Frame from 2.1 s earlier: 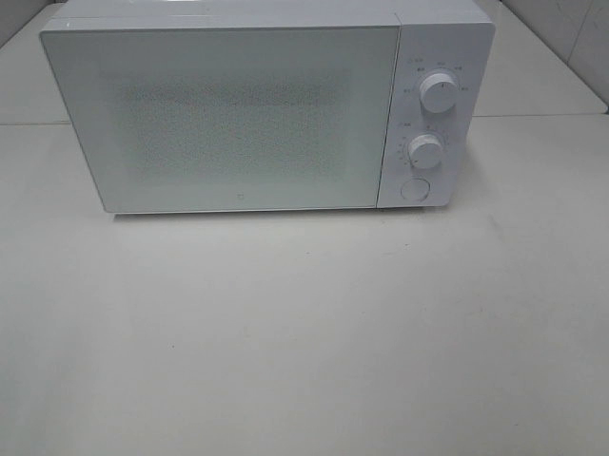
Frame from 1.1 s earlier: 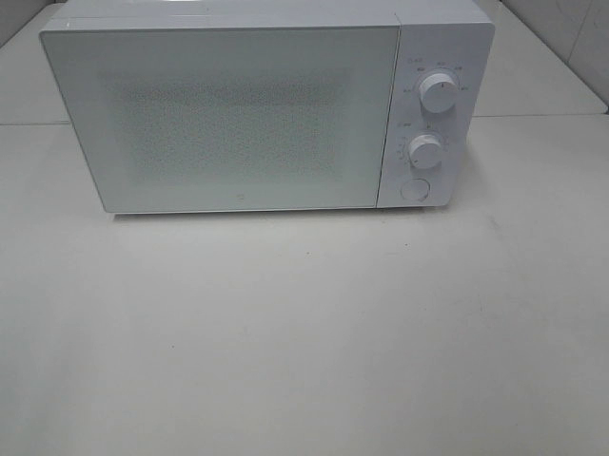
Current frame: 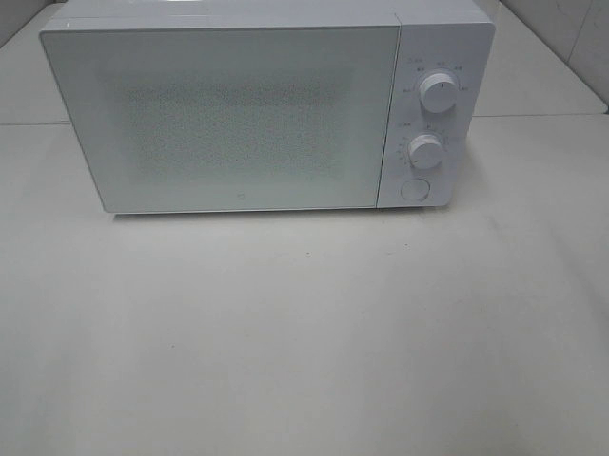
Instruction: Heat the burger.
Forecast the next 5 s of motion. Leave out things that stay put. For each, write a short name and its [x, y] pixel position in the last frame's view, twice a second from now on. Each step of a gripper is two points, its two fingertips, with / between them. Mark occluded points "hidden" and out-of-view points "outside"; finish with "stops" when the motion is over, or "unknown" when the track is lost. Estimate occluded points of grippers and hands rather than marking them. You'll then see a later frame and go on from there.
black robot gripper: outside outside [506, 131]/[503, 138] [455, 169]/[452, 175] [459, 182]/[458, 194] [457, 196]/[457, 202] [439, 195]/[439, 202] [424, 194]/[424, 200] [416, 188]/[416, 195] [411, 185]/[411, 192] [408, 185]/[408, 192]

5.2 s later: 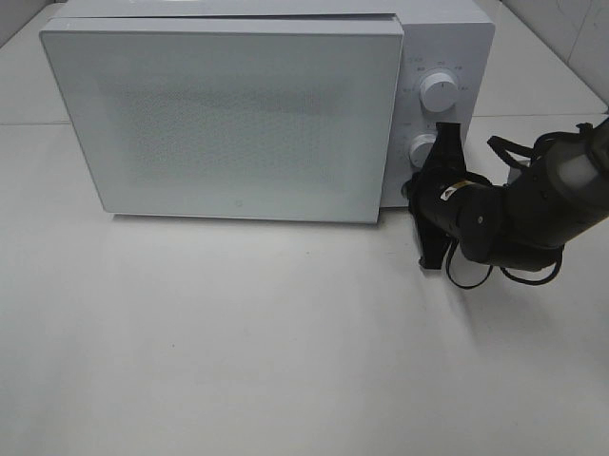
white microwave door: [231, 123] [192, 181] [154, 210] [147, 215] stops
black robot gripper: [406, 185]/[406, 192] [406, 184]/[406, 191] [406, 183]/[406, 190] [406, 178]/[406, 185] [403, 174]/[403, 181] [422, 180]/[424, 186] [441, 219]/[447, 222] [456, 223]/[460, 228] [466, 208]/[466, 216] [462, 187]/[464, 203] [425, 145]/[427, 227]

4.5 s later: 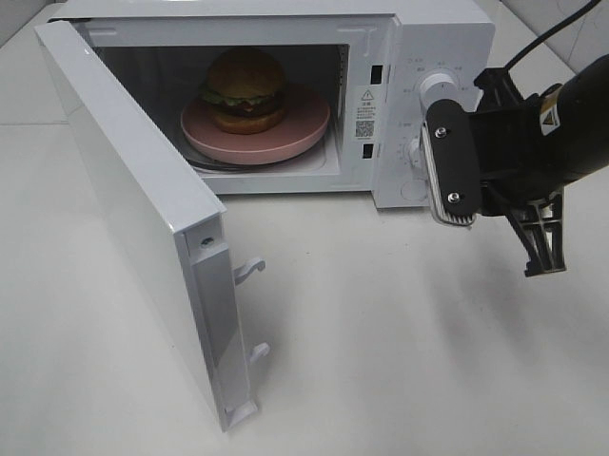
black robot gripper: [462, 187]/[464, 203] [425, 145]/[427, 227] [359, 131]/[364, 220] [310, 117]/[317, 204] [284, 112]/[289, 197] [257, 108]/[261, 190] [243, 109]/[247, 188] [241, 111]/[245, 189] [255, 107]/[259, 184] [265, 101]/[267, 176] [261, 93]/[263, 165]

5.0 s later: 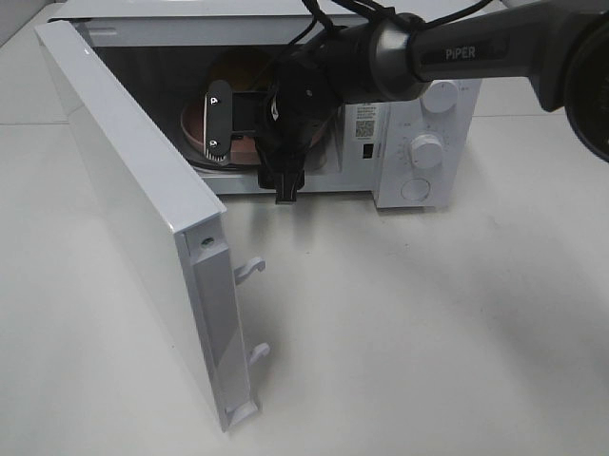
pink plate: [255, 123] [258, 124] [260, 124] [261, 126] [260, 133] [261, 144] [260, 151] [260, 151] [268, 154] [286, 162] [314, 160]
burger with lettuce: [245, 91] [249, 91] [254, 91] [256, 93] [254, 100] [252, 110] [249, 115] [248, 112] [256, 113] [274, 118] [303, 114]
black robot gripper: [261, 93]/[263, 165] [261, 112]/[263, 162] [261, 132]/[263, 158] [261, 146]/[262, 158] [261, 154]/[263, 167] [268, 169]/[271, 181] [275, 179]/[279, 192] [284, 182]/[288, 195] [301, 188]/[306, 201] [326, 196]/[330, 210] [361, 198]/[364, 212]

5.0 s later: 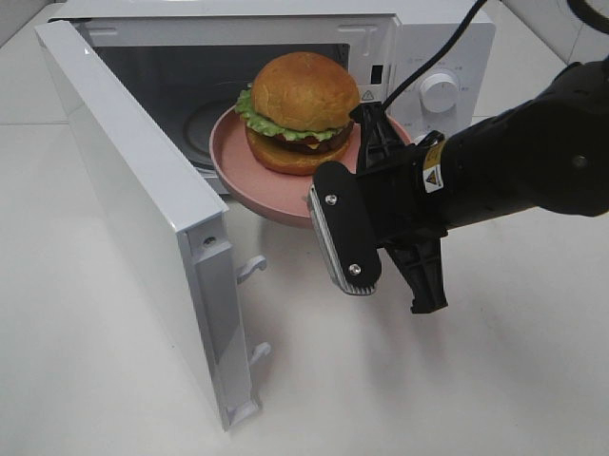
pink plate: [311, 160] [355, 163] [409, 168] [506, 166] [590, 166] hidden hidden hidden hidden hidden hidden
burger with lettuce: [300, 114] [349, 111] [404, 110] [506, 103] [590, 114] hidden hidden hidden hidden hidden hidden
black robot gripper: [357, 197]/[361, 211] [414, 210]/[418, 226] [477, 222]/[480, 240] [575, 222]/[578, 240] outside outside outside outside outside outside outside

